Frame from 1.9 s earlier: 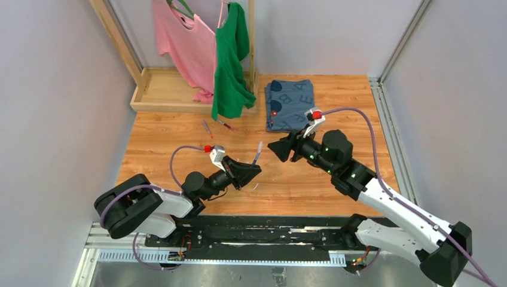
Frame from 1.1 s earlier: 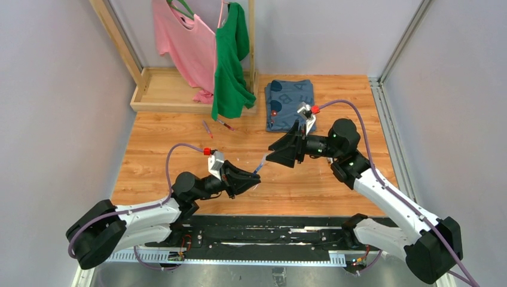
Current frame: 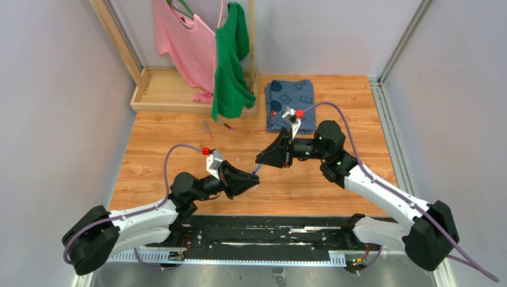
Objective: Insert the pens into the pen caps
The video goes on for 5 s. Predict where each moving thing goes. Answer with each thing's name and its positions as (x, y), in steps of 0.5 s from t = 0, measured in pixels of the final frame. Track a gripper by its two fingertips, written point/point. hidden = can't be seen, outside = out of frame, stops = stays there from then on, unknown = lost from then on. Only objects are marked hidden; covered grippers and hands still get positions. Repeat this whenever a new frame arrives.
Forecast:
blue pen: (252, 176) (250, 174) (250, 173) (250, 172) (250, 171) (249, 173) (248, 176) (249, 180) (252, 192) (256, 202) (256, 201)
robot's left gripper: (259, 179)/(259, 180) (258, 175)/(258, 176) (257, 175)/(258, 176) (256, 174)/(257, 175) (257, 174)/(257, 174) (257, 173)/(257, 174) (256, 176)/(256, 177) (255, 181)/(255, 181) (243, 164)/(253, 176) (229, 159)/(243, 166) (238, 167)/(248, 178)
robot's right gripper: (256, 160)/(256, 158) (255, 155)/(255, 153) (255, 155)/(256, 153) (256, 152)/(256, 151) (253, 153)/(253, 151) (251, 154)/(252, 152) (249, 159)/(250, 157) (247, 164)/(248, 162) (280, 155)/(282, 154) (304, 155)/(307, 154) (297, 164)/(299, 164)

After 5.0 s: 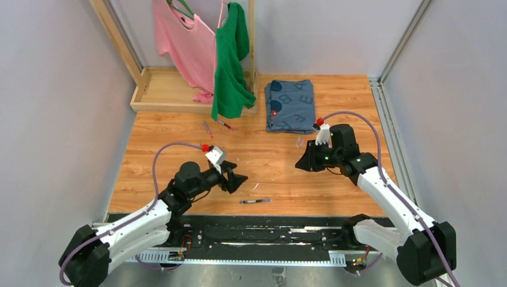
blue pen: (256, 201) (257, 201) (257, 201) (258, 201) (255, 198) (255, 194) (259, 189) stops
robot's left gripper: (238, 167)/(248, 177) (252, 187)/(258, 198) (254, 190)/(259, 200) (257, 195)/(261, 204) (259, 198)/(259, 199) (260, 186)/(261, 187) stops
robot's right gripper: (297, 165)/(299, 164) (294, 163)/(296, 162) (293, 164)/(295, 164) (293, 165)/(295, 164) (293, 166)/(295, 166) (288, 167)/(290, 168) (281, 166)/(282, 166) (275, 165)/(276, 165) (272, 168)/(273, 168) stops

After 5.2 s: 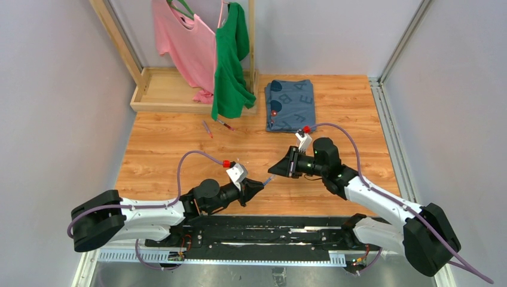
robot's left gripper: (263, 185)/(264, 185) (263, 183)/(264, 184) (265, 183)/(266, 184) (268, 187)/(268, 188) (269, 188)/(270, 189) (267, 185)/(271, 190) (269, 186)/(274, 192) (274, 192)/(274, 193) (273, 194)/(274, 195) stops
robot's right gripper: (269, 170)/(270, 170) (268, 169)/(269, 170) (266, 170)/(267, 170) (265, 176)/(267, 175) stops

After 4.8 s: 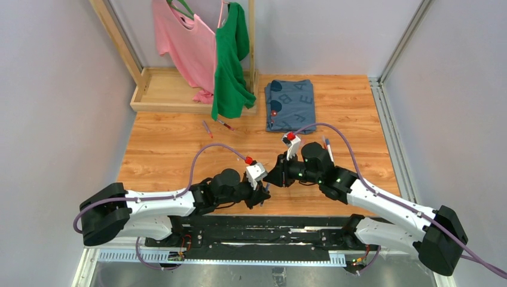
blue pen: (265, 193) (262, 196) (260, 199) (257, 198) (254, 196) (250, 195) (246, 194) (247, 194) (248, 194) (250, 191) (254, 181)
robot's left gripper: (270, 194)/(271, 195) (271, 195)/(271, 196) (267, 199)/(267, 200) (259, 196)/(260, 197) (258, 195)/(259, 196) (256, 196)/(256, 197) (251, 194)/(252, 195) (252, 195)/(253, 196) (255, 194)/(255, 195) (259, 192)/(259, 193) (266, 183)/(266, 185)
robot's right gripper: (264, 178)/(266, 177) (264, 178)/(266, 177) (259, 184)/(260, 182) (254, 181)/(256, 180) (254, 180)/(256, 179) (251, 181)/(253, 180) (247, 178)/(250, 178) (249, 178)/(252, 177) (254, 175)/(257, 175) (265, 179)/(267, 179) (278, 175)/(280, 175)

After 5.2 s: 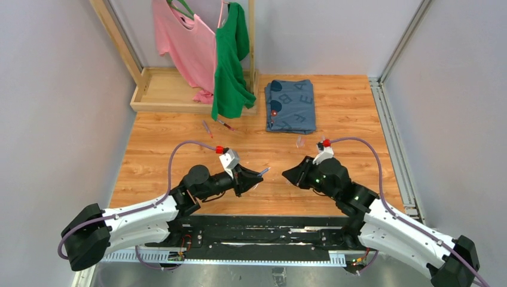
blue pen: (256, 177) (255, 173) (254, 172) (254, 171) (254, 171) (254, 170) (254, 169) (255, 166) (256, 162) stops
robot's left gripper: (262, 176)/(263, 177) (261, 170)/(261, 171) (261, 172)/(262, 173) (261, 171)/(261, 172) (261, 169)/(262, 170) (261, 169)/(262, 170) (261, 167)/(262, 168) (262, 164)/(262, 165) (262, 160)/(262, 161) stops
robot's right gripper: (284, 172)/(286, 172) (280, 153)/(282, 153) (269, 142)/(271, 142) (266, 144)/(268, 144) (265, 145)/(267, 145) (264, 145)/(265, 145) (261, 147)/(262, 147) (262, 145)/(263, 145) (261, 141)/(262, 141) (260, 140)/(261, 140) (255, 142)/(255, 141)

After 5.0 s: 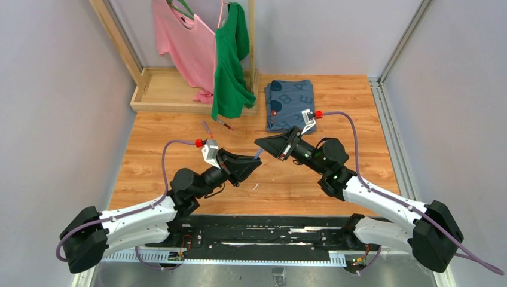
blue pen: (253, 162) (254, 163) (256, 163) (256, 172) (256, 167) (251, 165) (250, 170) (250, 175) (250, 178) stops
robot's left gripper: (261, 159)/(261, 160) (261, 158)/(261, 159) (263, 158)/(264, 159) (264, 165)/(264, 165) (266, 166)/(266, 167) (256, 154)/(256, 154) (258, 169)/(259, 170) (260, 173)/(260, 174) (260, 172)/(260, 174) (259, 174)/(259, 175) (258, 177)/(258, 178)
robot's right gripper: (255, 142)/(255, 141) (256, 143)/(257, 143) (255, 143)/(256, 143) (254, 155)/(256, 154) (257, 160)/(258, 158) (266, 170)/(271, 163) (261, 157)/(262, 149) (257, 154)/(256, 147) (253, 156)/(253, 155) (252, 162)/(252, 161) (251, 163)/(251, 162)

